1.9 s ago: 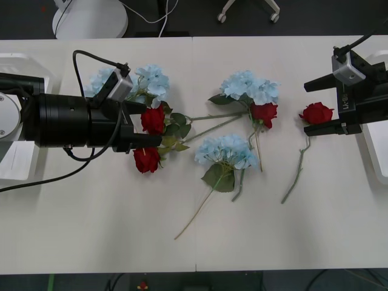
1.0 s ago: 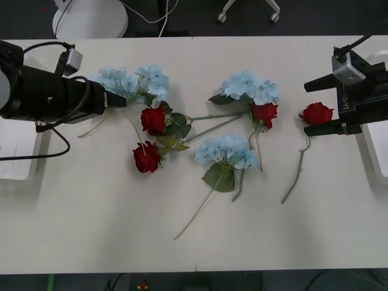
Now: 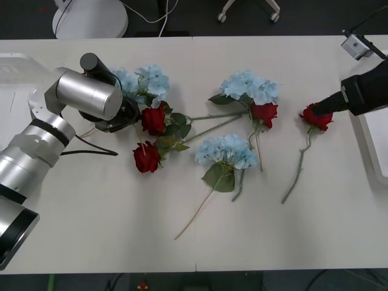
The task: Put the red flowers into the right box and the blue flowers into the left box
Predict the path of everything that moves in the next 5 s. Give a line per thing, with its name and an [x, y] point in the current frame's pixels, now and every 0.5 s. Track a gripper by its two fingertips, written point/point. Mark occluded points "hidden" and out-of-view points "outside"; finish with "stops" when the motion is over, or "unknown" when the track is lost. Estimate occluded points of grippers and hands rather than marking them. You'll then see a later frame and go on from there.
blue hydrangea: [121, 103] [120, 88] [55, 67] [9, 73] [5, 98] [4, 109] stops
blue hydrangea: [133, 96] [133, 96] [133, 96] [133, 96] [133, 96] [133, 96] [133, 96] [133, 96] [133, 97] [133, 84] [38, 45]
red rose with bare stem: [307, 145] [307, 145] [307, 145] [307, 145] [307, 145] [307, 145] [307, 145] [307, 145] [301, 131] [367, 62] hidden
robot's left gripper: [139, 116]/[114, 124] [128, 115]/[128, 115] [73, 73]/[73, 73] outside outside [9, 96]/outside [76, 97]/[50, 79] [142, 102]/[120, 83] [143, 108]/[132, 96] [137, 96]/[137, 96] [43, 43]/[42, 43]
robot's right gripper: [316, 112]/[336, 107] [300, 115]/[330, 123] [301, 128]/[332, 142] [297, 131]/[326, 145] [296, 131]/[325, 144] [296, 136]/[325, 148] [296, 139]/[325, 150] [304, 142]/[313, 145] [301, 137]/[302, 137] [366, 79]/[367, 79] outside

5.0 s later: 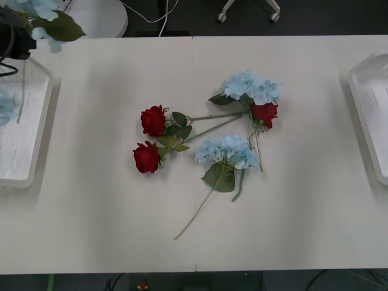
blue hydrangea: [38, 45] hidden hidden hidden [6, 121] [6, 121] [6, 121] [6, 121] [6, 121] [7, 118] [8, 115]
blue hydrangea: [219, 179] [219, 179] [219, 179] [219, 179] [219, 179] [219, 179] [219, 179] [219, 179] [219, 179] [218, 189] [217, 202]
red rose with light green leaves: [179, 144] [179, 144] [179, 144] [179, 144] [179, 144] [179, 144] [179, 144] [179, 144] [178, 145] [170, 145] [161, 144]
robot's left gripper: [43, 43]/[42, 43] outside outside outside outside [84, 91]/[44, 102] [166, 135]/[142, 165] [166, 141]/[156, 172] [161, 139]/[151, 169] [156, 147]/[152, 159] [155, 143]/[153, 146]
robot's right gripper: outside outside outside outside [339, 87]/[368, 91] [287, 94]/[319, 103] [263, 115]/[295, 124] [249, 122]/[278, 136] [248, 128]/[276, 141] [247, 123]/[276, 137] [255, 120]/[286, 127]

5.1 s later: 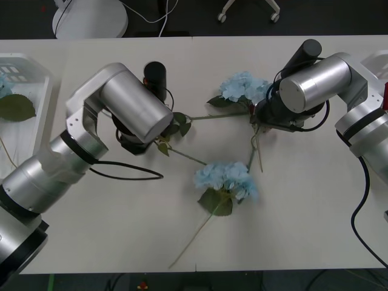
blue hydrangea: [247, 113] [247, 113] [247, 113] [244, 113] [244, 113] [248, 112] [255, 105] stops
blue hydrangea: [217, 205] [180, 240] stops
red rose with bare stem: [255, 147] [255, 147] [255, 147] [254, 147] [254, 147] [264, 147] [326, 124] [333, 136] [335, 141] stops
red rose with light green leaves: [159, 144] [118, 129] [119, 132] [126, 133] [125, 136] [125, 136] [125, 138] [133, 125] [135, 98] [169, 80] [222, 76]
robot's left gripper: [149, 135]/[147, 138] [105, 98]/[101, 101] [103, 104]/[99, 106] [112, 103]/[84, 124] [116, 114]/[89, 135] [124, 121]/[99, 139] [120, 126]/[108, 134] [117, 126]/[117, 126] [123, 72]/[123, 72] [153, 53]/[153, 54] [230, 49]/[230, 49]
robot's right gripper: [253, 121]/[284, 127] [251, 126]/[281, 135] [260, 124]/[289, 133] [251, 127]/[279, 136] [256, 130]/[270, 134] [265, 131]/[265, 131] [321, 108]/[321, 108] [322, 127]/[335, 129] [313, 128]/[344, 129] [316, 131]/[347, 131] [316, 134]/[347, 133]

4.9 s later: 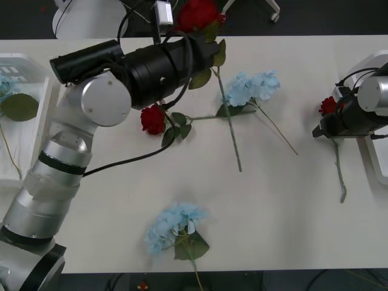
red rose with light green leaves: [217, 74] [241, 85] [251, 89] [252, 87] [252, 86] [252, 85] [252, 85] [252, 84] [252, 84] [252, 85] [267, 89]
robot's left gripper: [213, 45]/[213, 45] [255, 60]/[255, 60] [255, 61]/[254, 61] [255, 57]/[255, 57] [255, 55]/[254, 55] [254, 55]/[254, 55] [254, 53]/[253, 53] [253, 53]/[253, 53] [253, 52]/[253, 52] [255, 50]/[249, 54] [236, 41]/[213, 59]
robot's right gripper: [316, 134]/[347, 133] [318, 135]/[349, 133] [329, 137]/[338, 137] [332, 137]/[332, 137] [326, 123]/[344, 124] [322, 123]/[334, 123] [314, 149]/[309, 149] [285, 172]/[283, 165] [255, 168]/[256, 166] [254, 168]/[254, 168] [260, 160]/[260, 160]

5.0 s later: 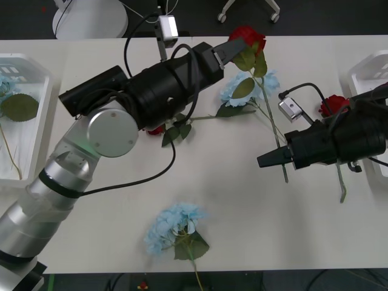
red rose with bare stem: [335, 141] [335, 141] [335, 141] [335, 141] [335, 141] [335, 141] [335, 141] [335, 141] [335, 142] [334, 142] [325, 138]
red rose with light green leaves: [259, 92] [360, 49] hidden hidden hidden hidden hidden hidden hidden hidden hidden
red rose with dark green leaves: [189, 121] [189, 121] [189, 121] [189, 121] [189, 121] [189, 121] [187, 122] [188, 127] [208, 111] [227, 98] [235, 95]
robot's left gripper: [241, 41]/[218, 59] [156, 56]/[139, 74] [123, 101]/[97, 109] [128, 112]/[99, 124] [174, 99]/[161, 131] [180, 102]/[174, 132] [167, 117]/[165, 128] [168, 116]/[168, 116] [180, 74]/[180, 74] [219, 65]/[219, 65] [226, 62]/[226, 62]
robot's right gripper: [258, 162]/[258, 162] [350, 116]/[351, 116] outside outside outside outside [346, 130]/[378, 126] [314, 137]/[343, 136] [313, 137]/[342, 138] [309, 140]/[335, 141] [320, 140]/[321, 140]

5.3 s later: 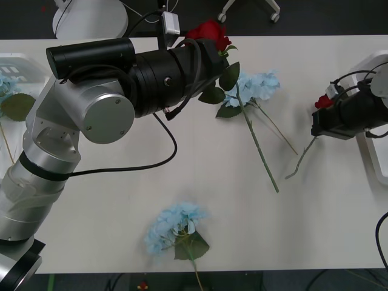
red rose with bare stem: [317, 132] [375, 97] hidden hidden hidden hidden hidden hidden hidden hidden hidden
robot's left gripper: [225, 61]/[225, 61] [223, 60]/[222, 60] [222, 60]/[221, 60] [221, 59]/[221, 60] [220, 59]/[220, 59] [220, 58]/[219, 59] [219, 58]/[219, 59] [219, 58]/[219, 58] [223, 58]/[223, 58] [223, 57]/[223, 58] [226, 53]/[220, 58]
robot's right gripper: [313, 133]/[313, 133] [379, 82]/[379, 82] outside outside outside outside [343, 112]/[354, 111] [304, 131]/[302, 128] [282, 168]/[284, 160] [251, 174]/[254, 168] [250, 172]/[250, 172]

